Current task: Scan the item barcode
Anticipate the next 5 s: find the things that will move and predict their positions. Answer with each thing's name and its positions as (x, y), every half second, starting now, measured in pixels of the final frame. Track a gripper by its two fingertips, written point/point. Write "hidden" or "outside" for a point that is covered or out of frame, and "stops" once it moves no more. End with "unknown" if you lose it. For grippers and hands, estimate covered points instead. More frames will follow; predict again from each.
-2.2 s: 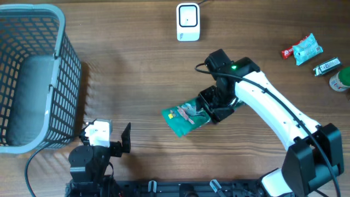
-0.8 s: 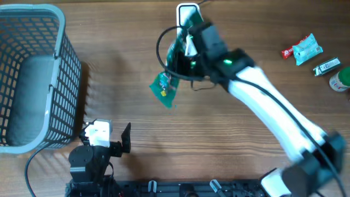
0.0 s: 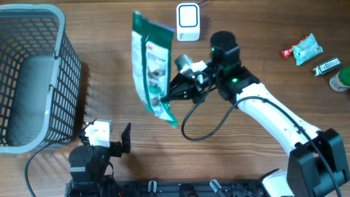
green plastic pouch: (153, 67) (190, 53) (215, 36) (220, 15) (221, 19) (242, 26) (306, 46) (309, 51) (312, 55) stops
robot's right gripper: (162, 98)/(162, 97) (203, 67)/(203, 66) (209, 35)/(209, 35) (206, 11)/(206, 11) (210, 2)/(210, 3) (233, 20)/(233, 21) (295, 30)/(308, 45) outside/(305, 16) (280, 55)/(309, 65) (306, 129)/outside outside

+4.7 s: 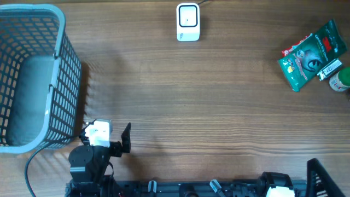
robot's right gripper: (313, 156)/outside outside outside (297, 170)/(347, 173) (271, 97)/(298, 102) (264, 97)/(285, 103) (260, 98)/(280, 106) (265, 97)/(285, 102) (265, 97)/(285, 102) (261, 98)/(289, 101) (261, 98)/(289, 101)

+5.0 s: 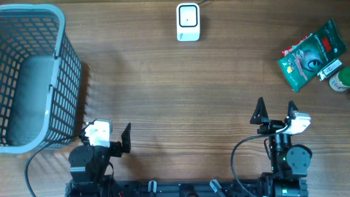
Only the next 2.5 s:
robot's left gripper: (99, 120)/(128, 124) (99, 120)/(128, 124) (99, 117)/(128, 121) (98, 102)/(127, 107) stops

